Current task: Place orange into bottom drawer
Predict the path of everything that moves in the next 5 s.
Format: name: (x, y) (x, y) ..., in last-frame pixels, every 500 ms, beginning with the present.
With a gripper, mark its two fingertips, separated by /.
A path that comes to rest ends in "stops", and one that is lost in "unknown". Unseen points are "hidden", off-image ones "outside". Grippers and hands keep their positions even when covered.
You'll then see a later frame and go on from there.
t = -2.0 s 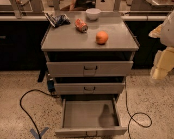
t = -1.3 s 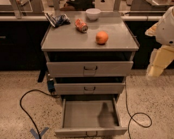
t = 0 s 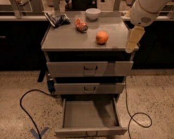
robot gripper: (128, 51)/(122, 17) (125, 47)/(121, 14) (120, 44)/(117, 14) (115, 45)/(112, 16) (110, 46)/(107, 18) (106, 48)/(103, 22) (104, 48)/(99, 23) (103, 48)/(98, 24) (102, 48)/(97, 24) (102, 49)/(98, 26) (102, 49)/(98, 29)

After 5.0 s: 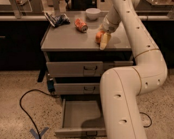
orange: (102, 37) (102, 38) (102, 35) (103, 33) (108, 34) (112, 35) (113, 36) (112, 51) (108, 70) (107, 76) (104, 84)
robot gripper: (102, 49)/(98, 29) (101, 46)/(99, 33) (100, 43)/(99, 30) (101, 41)/(101, 27) (104, 43)/(105, 27) (107, 44)/(109, 28) (107, 45)/(111, 28) (106, 60)/(109, 44) (103, 77)/(107, 63) (101, 83)/(105, 69) (99, 90)/(103, 77)

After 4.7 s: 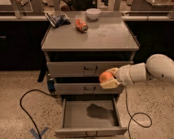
orange: (106, 78) (103, 86) (100, 95) (96, 103) (95, 107) (95, 109) (97, 115) (96, 118) (95, 113) (93, 109) (92, 108)
robot gripper: (101, 85)/(105, 71) (98, 93)/(102, 80) (95, 101)/(99, 89) (91, 108)/(95, 97) (90, 112)/(94, 101) (91, 114)/(95, 104) (93, 119)/(96, 110) (91, 121)/(95, 114) (90, 116)/(94, 110) (89, 112)/(92, 106) (88, 110)/(91, 105)

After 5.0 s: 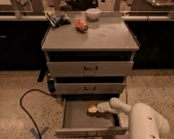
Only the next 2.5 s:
orange: (92, 108) (93, 111) (93, 114) (93, 116) stops
robot gripper: (88, 110)/(91, 105) (88, 113)/(91, 108) (88, 116)/(91, 111) (88, 117)/(90, 113) stops

